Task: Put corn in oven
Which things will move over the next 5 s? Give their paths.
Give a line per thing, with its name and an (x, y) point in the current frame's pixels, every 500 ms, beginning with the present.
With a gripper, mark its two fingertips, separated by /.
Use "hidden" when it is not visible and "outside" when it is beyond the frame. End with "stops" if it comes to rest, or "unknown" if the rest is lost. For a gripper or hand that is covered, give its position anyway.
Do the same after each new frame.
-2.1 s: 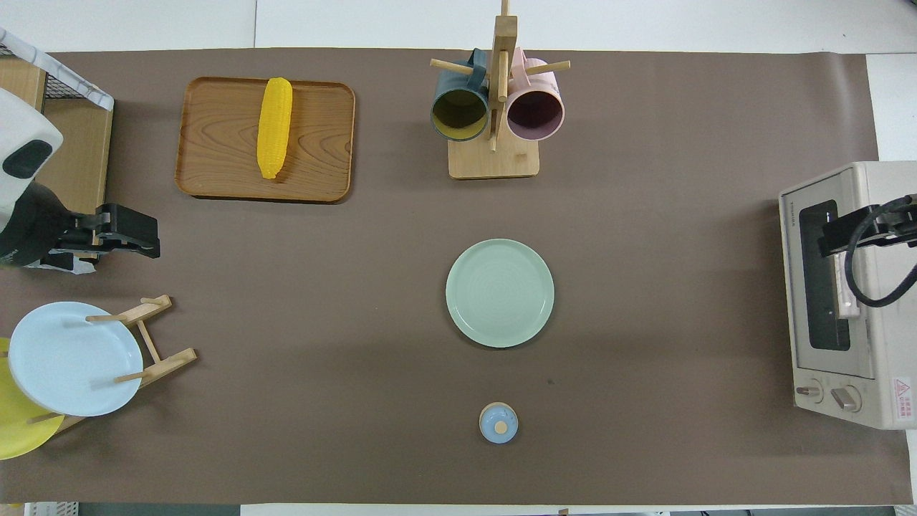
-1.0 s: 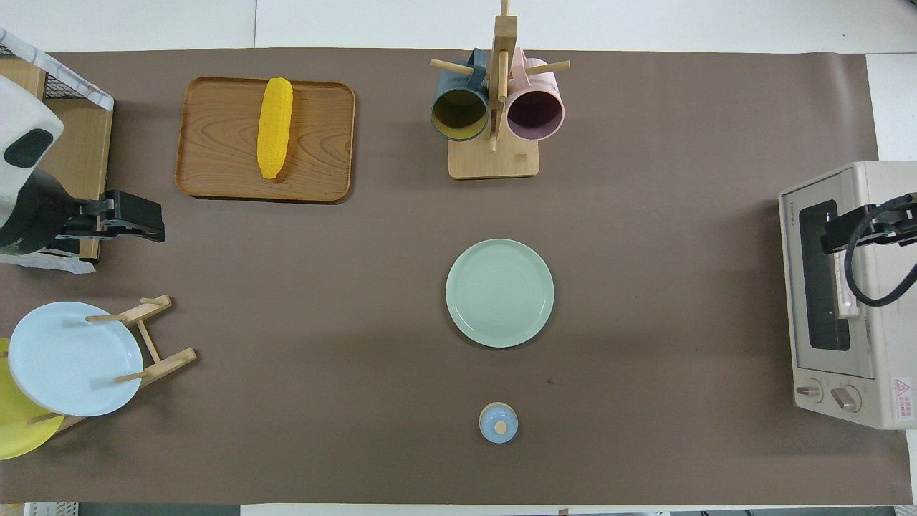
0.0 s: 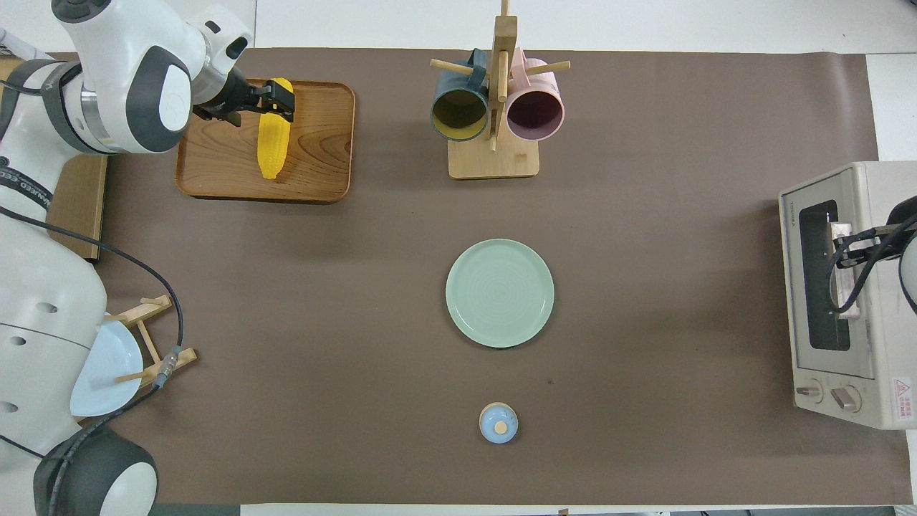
yellow corn cob: (274, 128) (274, 128) (274, 128) (275, 128) (278, 129) (296, 166) (388, 251) (482, 304) (499, 304) (500, 300) (496, 294)
oven door with glass window: (827, 272) (827, 272) (824, 272) (809, 273) (779, 276) (752, 279) (746, 280) stops
robot's left gripper: (285, 113)/(236, 117) (294, 115)/(246, 113) (301, 117)/(253, 115) (301, 119)/(260, 116) (290, 117)/(262, 116) (313, 159)/(279, 166) (438, 257)/(404, 262) (502, 286)/(470, 290) (517, 284)/(486, 288) (517, 279)/(477, 285) (464, 237)/(410, 250)
robot's right gripper: (844, 259)/(843, 259) (839, 263)/(838, 263) (839, 265)/(839, 265) (809, 266)/(808, 266) (736, 268)/(736, 269) (698, 269)/(698, 269) (685, 269)/(685, 269) (662, 262)/(662, 262) (683, 245)/(653, 254) (696, 239)/(646, 254) (699, 235)/(648, 250)

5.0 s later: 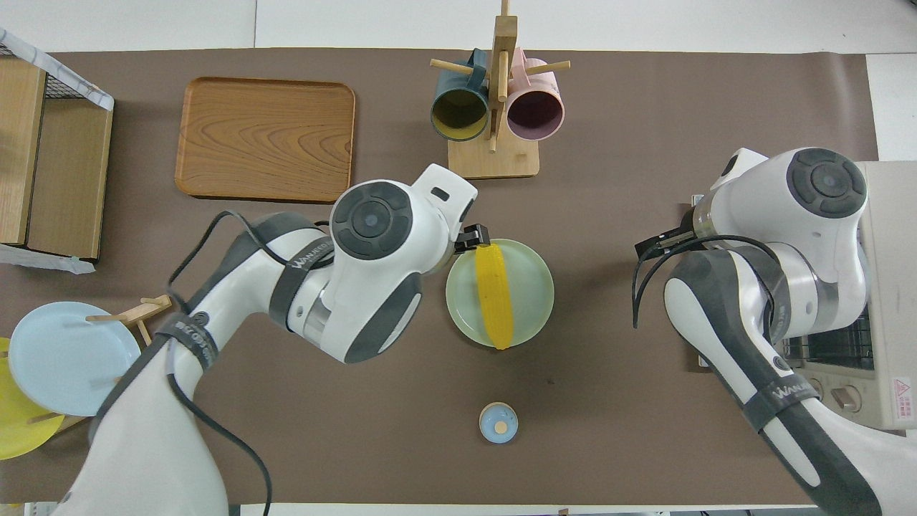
yellow corn cob: (496, 294) (496, 294) hidden (496, 294) (497, 297) (519, 294) (579, 277) (773, 285) hidden hidden (822, 274)
light green plate: (500, 292) (500, 292) (500, 292) (500, 292) (501, 296) (519, 294) (572, 277) (768, 282) hidden hidden (827, 275)
robot's left gripper: (471, 240)/(417, 253) (334, 194)/(273, 210) (204, 205)/(132, 216) (185, 262)/(107, 269) (176, 248)/(96, 255) (177, 247)/(96, 254) (171, 246)/(90, 253) stops
robot's right gripper: (699, 235)/(648, 251) (630, 241)/(573, 248) (481, 280)/(427, 281) (471, 287)/(425, 289) (460, 305)/(442, 306) (475, 303)/(474, 303) (571, 270)/(569, 270) (695, 281)/(693, 282) (759, 277)/(757, 278) (782, 283)/(780, 283) (778, 287)/(777, 288)

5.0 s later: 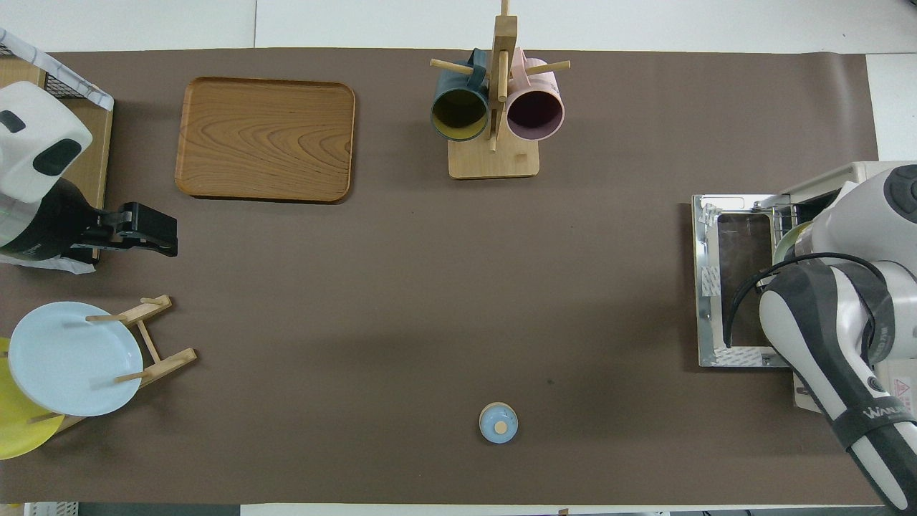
robot's right gripper: (778, 287)/(777, 287) (784, 286)/(766, 289) (801, 277)/(756, 289) (713, 268)/(706, 269) (679, 276)/(678, 277) (679, 282)/(679, 282) (689, 284)/(688, 284) (690, 284)/(689, 284) (690, 285)/(689, 285) (689, 286)/(689, 286) (715, 283)/(715, 283)

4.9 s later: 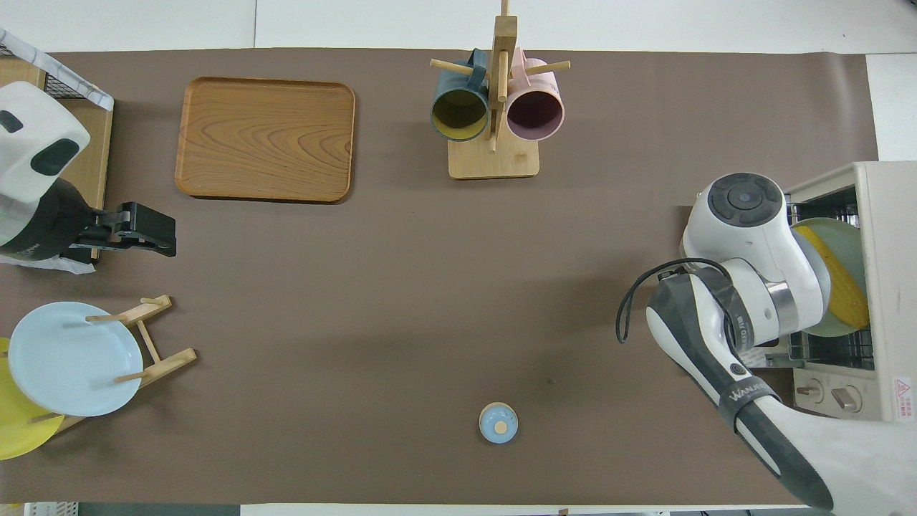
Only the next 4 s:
light green plate: (824, 277) hidden hidden (868, 277) stops
oven door with glass window: (747, 280) (792, 274) (820, 273) stops
robot's right gripper: (704, 284)/(704, 284) (793, 278)/(792, 279) (846, 276)/(845, 277) (888, 251)/(877, 254) outside/(896, 260) outside/(862, 250) outside/(839, 239) outside/(840, 243) outside/(848, 242)

